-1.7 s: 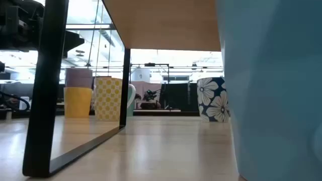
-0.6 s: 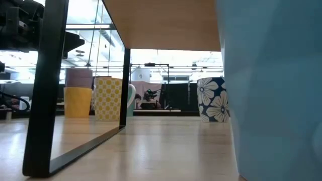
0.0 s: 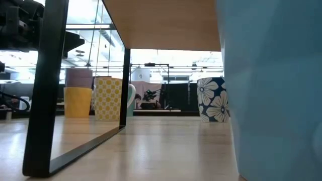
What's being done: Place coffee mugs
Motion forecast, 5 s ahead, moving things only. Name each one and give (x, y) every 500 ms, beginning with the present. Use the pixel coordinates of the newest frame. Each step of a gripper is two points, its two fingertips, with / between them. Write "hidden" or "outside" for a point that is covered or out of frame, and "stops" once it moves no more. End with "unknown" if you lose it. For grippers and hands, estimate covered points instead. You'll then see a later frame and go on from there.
robot's left gripper: (83, 42)/(77, 38) (83, 39)/(77, 35) (83, 38)/(77, 34) (87, 44)/(79, 35) (87, 45)/(79, 32) (85, 23)/(76, 4) (82, 15)/outside (88, 26)/(91, 14) (82, 48)/(89, 44) (80, 69)/(89, 69) (81, 75)/(89, 77)

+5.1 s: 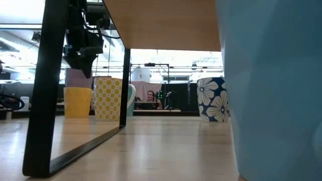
mauve mug: (79, 84) (79, 84) (79, 84) (80, 77) (89, 58) (110, 19) hidden hidden hidden hidden hidden
robot's left gripper: (81, 75)/(89, 77) (83, 76)/(87, 77) (84, 75)/(86, 76) (84, 75)/(85, 75) (97, 48)/(98, 48) (114, 7)/(115, 5) outside outside outside outside outside

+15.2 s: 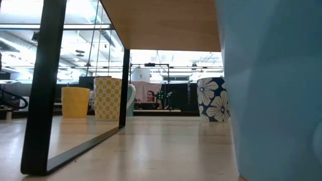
robot's left gripper: outside outside outside outside outside outside outside outside outside (181, 3)/outside (181, 5)/(185, 1)
robot's right gripper: (256, 17)/(251, 24) (256, 17)/(251, 24) (256, 17)/(251, 24) (256, 17)/(251, 24) outside/(255, 7) outside outside outside outside outside outside

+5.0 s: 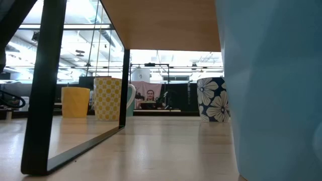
robot's left gripper: (181, 5)/(185, 1) (183, 8)/(186, 4) (184, 9)/(187, 6) (191, 5)/(194, 1) (190, 6)/(194, 2) (189, 6)/outside outside (187, 3)/outside (187, 1)/outside outside outside
robot's right gripper: outside outside outside outside outside/(241, 0) outside outside outside outside outside outside

